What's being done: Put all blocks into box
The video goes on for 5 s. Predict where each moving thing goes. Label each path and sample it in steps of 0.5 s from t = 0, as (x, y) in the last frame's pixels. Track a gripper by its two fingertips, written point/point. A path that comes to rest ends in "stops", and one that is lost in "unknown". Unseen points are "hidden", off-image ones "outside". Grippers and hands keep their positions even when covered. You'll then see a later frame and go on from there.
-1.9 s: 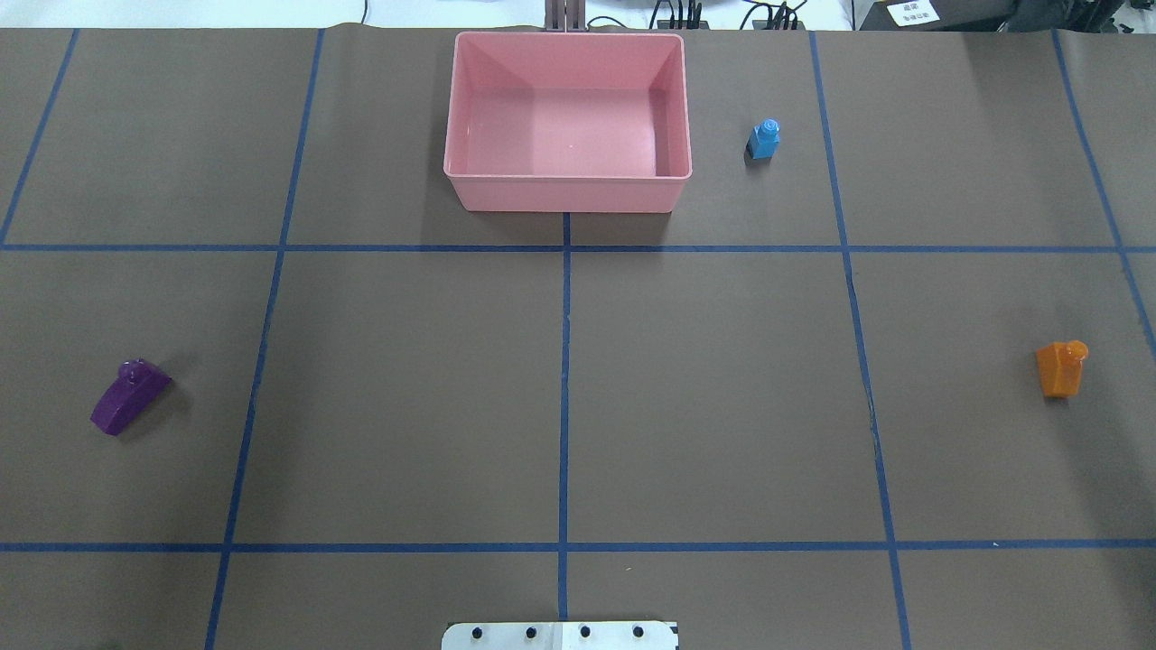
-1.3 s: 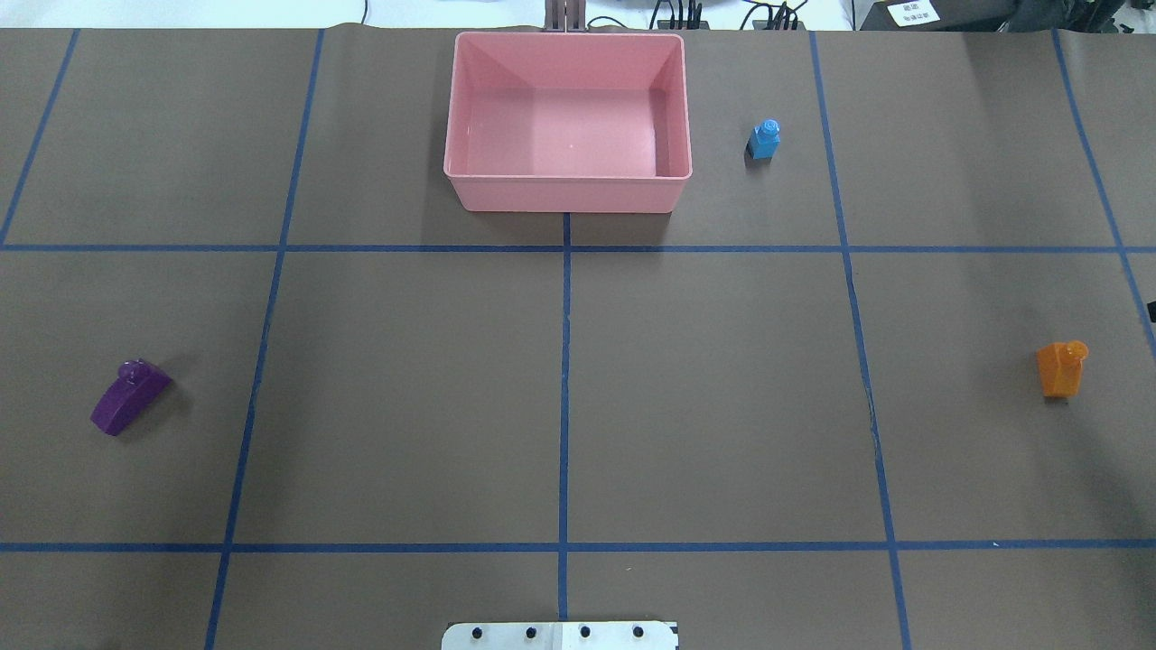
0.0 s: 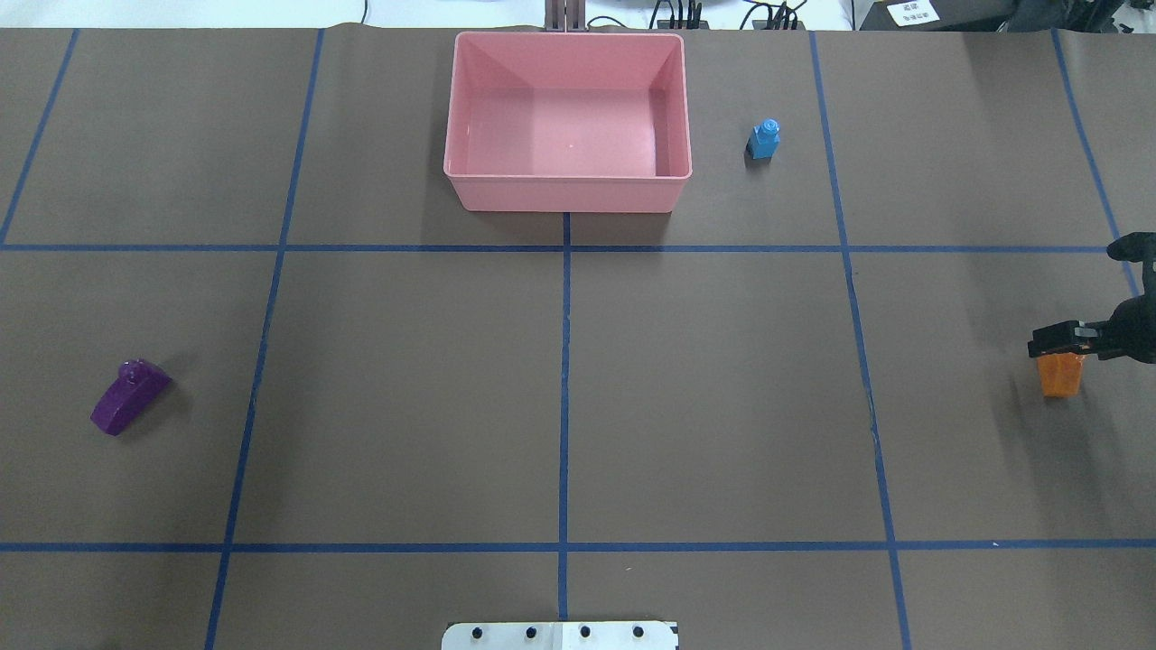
orange block: (1062, 368) (1048, 359) (1005, 317) (886, 193) (766, 109) (628, 87) (599, 138) (596, 157) stops
robot's left gripper: outside outside outside outside outside outside outside outside outside/(2, 308) (43, 330)/(95, 370) (84, 363)/(130, 407)
robot's right gripper: (1037, 352)/(1101, 354) (1052, 359)/(1078, 360) (1001, 307)/(1024, 308) (871, 175)/(895, 180) (718, 76)/(742, 85) (600, 80)/(623, 87) (569, 92)/(620, 107) (619, 51)/(686, 61) (771, 60)/(841, 59) (840, 84)/(908, 80) (849, 93)/(917, 89)

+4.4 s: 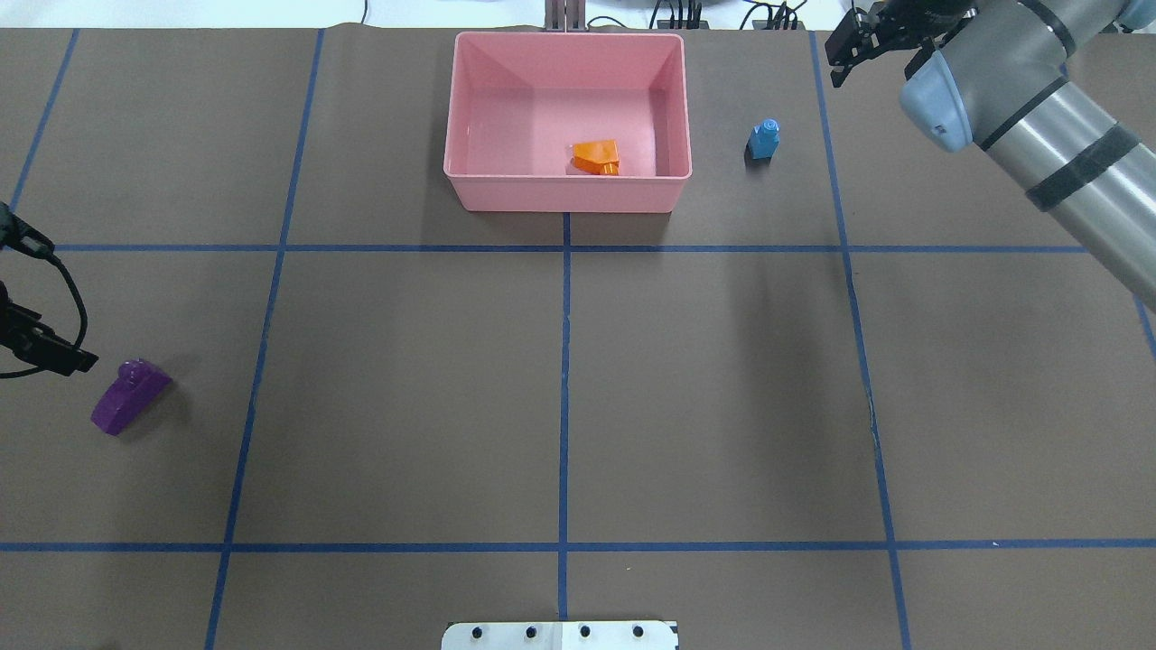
purple block: (130, 395) (130, 395) (130, 395) (130, 395) (169, 359) (291, 237) (406, 139) (476, 109) (490, 144) stops
robot's left gripper: (34, 323)/(87, 362) (79, 362)/(126, 405) (108, 360)/(151, 399) (127, 374)/(144, 389) (163, 335)/(184, 347) (272, 216)/(298, 221) (423, 99)/(450, 96) (451, 75)/(477, 70) (424, 65)/(491, 52) (340, 92)/(410, 84) (335, 97)/(405, 89)
robot's right gripper: (836, 82)/(905, 78) (849, 93)/(917, 88) (850, 96)/(918, 91) (851, 98)/(918, 94) (838, 101)/(905, 96) (818, 111)/(882, 103) (811, 115)/(873, 105) (802, 125)/(862, 114) (786, 144)/(844, 131) (750, 139)/(805, 131) (744, 152)/(787, 148)

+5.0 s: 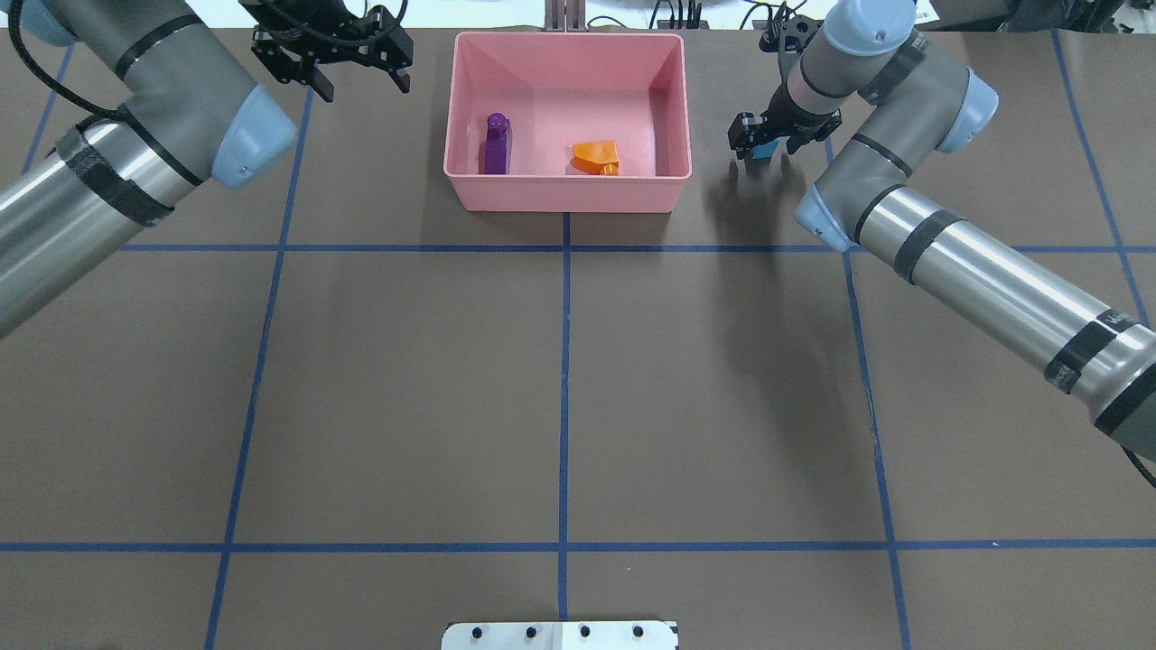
small blue block: (764, 139) (780, 98) (724, 34) (613, 49) (527, 124) hidden (533, 175) stops
robot's left gripper: (335, 97)/(405, 89) (331, 104)/(401, 96) (257, 159)/(326, 155) (163, 232)/(231, 238) (157, 240)/(225, 246) (139, 255)/(208, 261) (54, 319)/(123, 334) (8, 411)/(74, 442) outside/(44, 568) (6, 589)/outside outside
robot's right gripper: (744, 152)/(787, 148) (771, 108)/(792, 108) (696, 22)/(719, 28) (585, 57)/(609, 63) (503, 129)/(528, 134) (481, 120)/(543, 134) (530, 74)/(602, 82) (693, 118)/(769, 118) (894, 177)/(980, 165) (1059, 257)/(1153, 234) (1094, 272)/outside

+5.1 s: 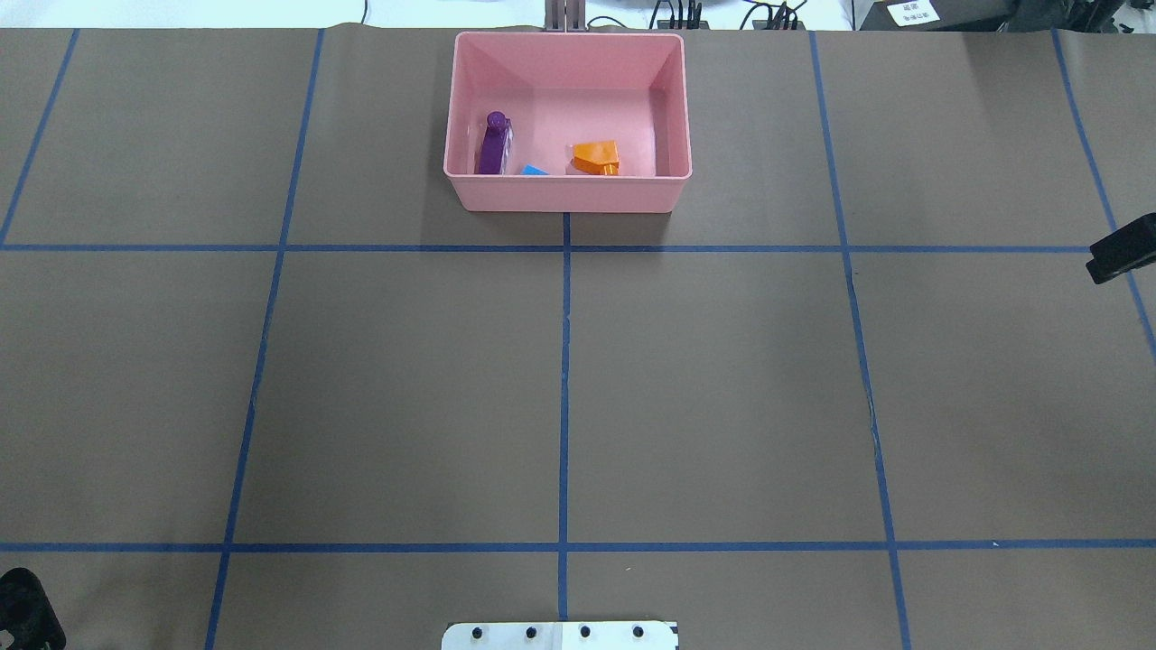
long blue block: hidden hidden hidden (76, 646) (83, 643) (148, 562) (267, 418) (388, 282) (509, 167) (546, 120) (560, 116)
robot's left gripper: outside outside outside outside outside (116, 584)/(139, 598) (266, 420)/(294, 421) (398, 265)/(428, 261) (506, 152)/(535, 146) (542, 102)/(568, 95) (547, 94)/(576, 85)
robot's right gripper: (1096, 273)/outside (1097, 279)/outside (1091, 283)/outside (1090, 285)/outside (1091, 284)/outside (1108, 279)/outside (1144, 269)/outside outside outside outside outside

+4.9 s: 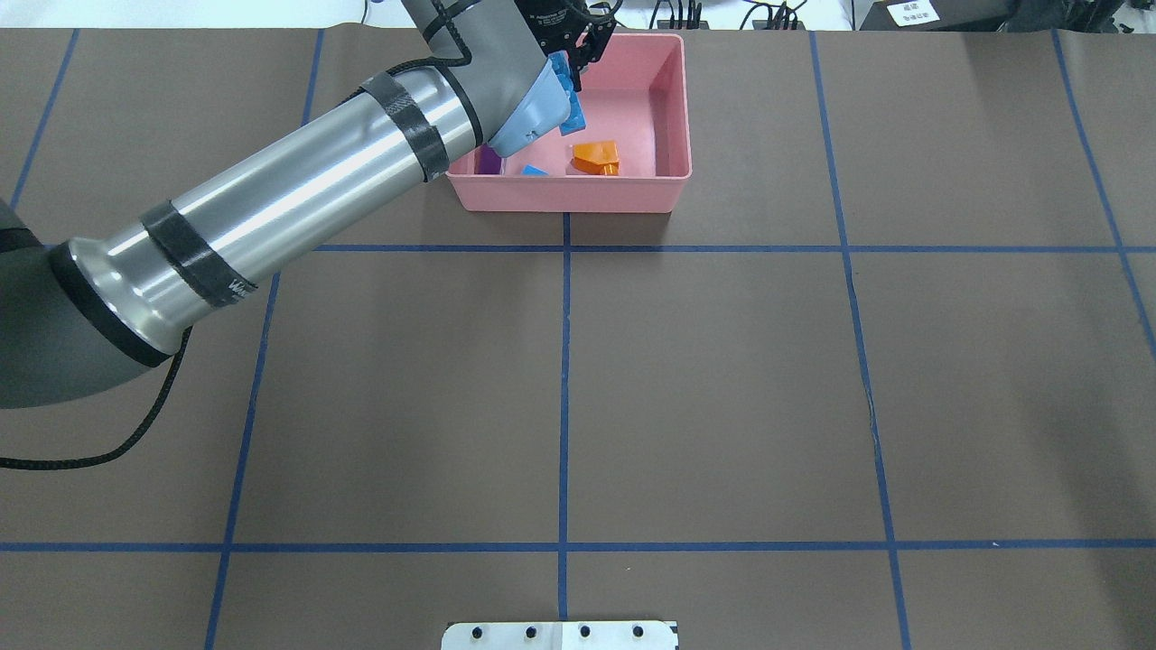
orange block: (596, 157) (620, 150) stops
long blue block: (565, 94) (548, 161) stops
green block: hidden hidden hidden hidden hidden hidden hidden hidden hidden (1039, 94) (932, 72)
robot's left gripper: (547, 95)/(573, 88) (535, 94)/(597, 79) (472, 112)/(548, 115) (314, 161)/(387, 183) (286, 169)/(360, 194) (287, 168)/(360, 192) (263, 181)/(338, 205) (125, 163)/(203, 189) outside outside outside
robot's right gripper: outside outside outside outside outside outside outside outside outside (1103, 108)/(1131, 104) (912, 72)/(940, 70)

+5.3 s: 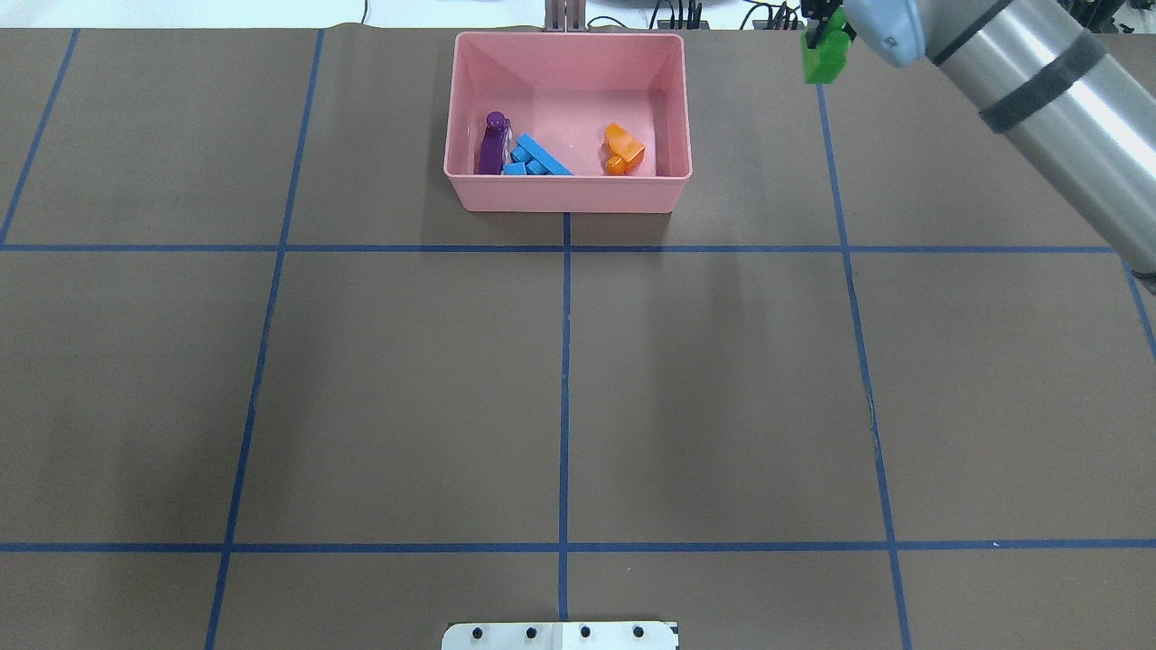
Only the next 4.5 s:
green block: (825, 51) (699, 49) hidden hidden (567, 146) stops
robot's right gripper: (808, 44)/(836, 44) (680, 40)/(705, 42) (604, 84)/(629, 83) (577, 86)/(642, 82) (625, 41)/(693, 41) (806, 46)/(877, 37) (1084, 119)/outside outside outside outside

